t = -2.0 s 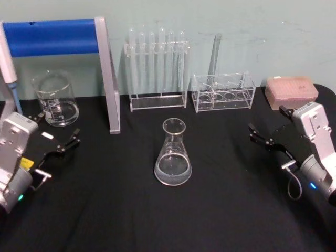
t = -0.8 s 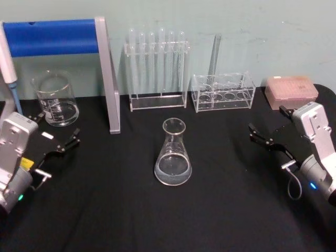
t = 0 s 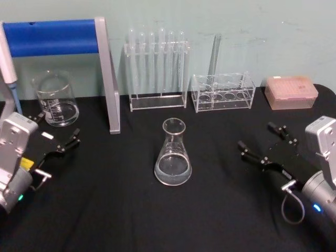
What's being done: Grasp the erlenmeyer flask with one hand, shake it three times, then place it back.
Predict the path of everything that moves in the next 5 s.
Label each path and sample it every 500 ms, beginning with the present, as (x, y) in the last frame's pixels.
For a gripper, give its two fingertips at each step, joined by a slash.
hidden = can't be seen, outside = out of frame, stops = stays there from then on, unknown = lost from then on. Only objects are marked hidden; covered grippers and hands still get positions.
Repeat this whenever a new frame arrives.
glass erlenmeyer flask: (173, 155) (173, 155) (173, 155) (173, 155) (173, 155) (173, 155) (173, 155) (176, 152) (179, 149) (188, 134) (193, 125)
robot's right gripper: (244, 142)/(272, 124) (215, 156)/(241, 136) (187, 157)/(212, 135) (169, 152)/(194, 130) (161, 141)/(185, 120) (158, 138)/(183, 118) (159, 137)/(182, 119) (164, 132)/(176, 123) (167, 130)/(179, 121) (177, 111)/(189, 103) (183, 102)/(196, 93)

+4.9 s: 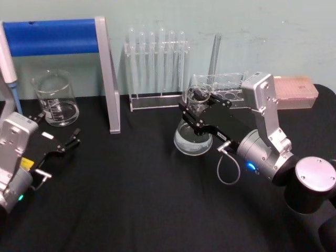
glass erlenmeyer flask: (194, 124) (190, 127) (168, 144) (155, 160) (170, 146) (202, 120) (217, 113) (193, 128) (170, 142) (157, 154) (171, 142)
robot's right gripper: (183, 102)/(196, 93) (178, 105)/(191, 96) (154, 123)/(166, 112) (139, 140)/(151, 128) (155, 125)/(167, 114) (191, 99)/(203, 91) (206, 91)/(219, 84) (185, 102)/(197, 94) (155, 122)/(167, 111) (140, 135)/(152, 123) (154, 123)/(166, 113)

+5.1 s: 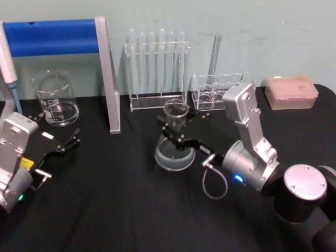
glass erlenmeyer flask: (175, 138) (207, 117) (222, 110) (202, 119) (171, 140) (181, 133) (193, 125) (218, 107) (225, 104) (207, 113) (199, 120)
robot's right gripper: (160, 118)/(172, 108) (196, 95)/(208, 87) (212, 88)/(225, 81) (192, 97)/(204, 89) (158, 119)/(170, 109) (146, 130)/(157, 118) (175, 106)/(188, 97) (208, 85)/(221, 78) (215, 82)/(229, 75) (196, 91)/(209, 84) (180, 101)/(193, 92)

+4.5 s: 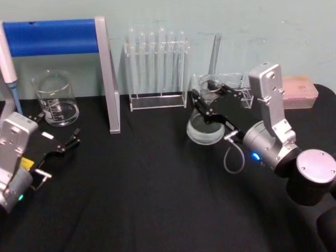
glass erlenmeyer flask: (207, 113) (199, 120) (192, 128) (189, 139) (185, 146) (184, 149) (184, 151) stops
robot's right gripper: (196, 91)/(209, 84) (180, 101)/(193, 92) (179, 106)/(192, 98) (176, 118)/(188, 109) (173, 125)/(185, 117) (172, 129)/(184, 121) (171, 131)/(183, 123) (172, 132)/(183, 124) (166, 136)/(188, 120) (165, 137)/(191, 119) (175, 142)/(201, 125)

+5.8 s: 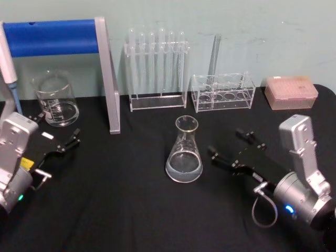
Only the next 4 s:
robot's right gripper: (210, 149)/(237, 131) (242, 118)/(273, 106) (243, 113)/(274, 100) stops

